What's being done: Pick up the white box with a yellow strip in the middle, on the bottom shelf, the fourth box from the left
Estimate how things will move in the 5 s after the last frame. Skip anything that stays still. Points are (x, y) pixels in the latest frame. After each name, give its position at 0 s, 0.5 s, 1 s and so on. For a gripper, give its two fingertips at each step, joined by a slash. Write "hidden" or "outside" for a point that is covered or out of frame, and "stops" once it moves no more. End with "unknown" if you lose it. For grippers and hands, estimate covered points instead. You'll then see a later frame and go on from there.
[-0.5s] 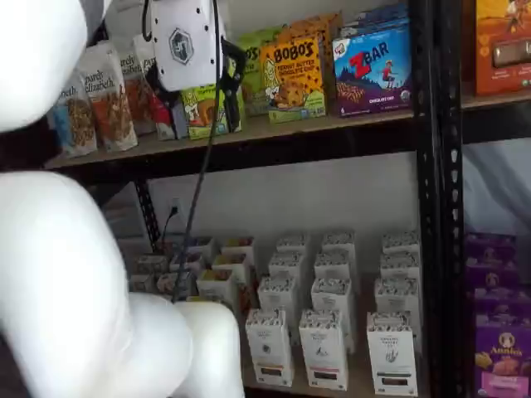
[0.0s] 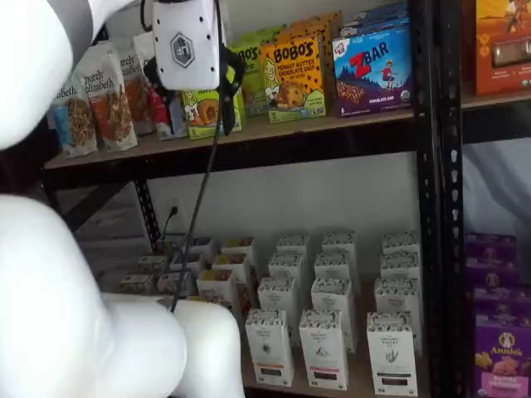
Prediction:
gripper: (178, 120)/(227, 122) (186, 142)/(232, 140) (194, 175)/(237, 171) (194, 207)/(234, 205) (193, 226)/(230, 224) (201, 237)/(236, 235) (210, 258)/(243, 256) (214, 279)/(246, 278) (219, 296)/(250, 295) (222, 296)/(252, 294) (230, 298)/(258, 296)

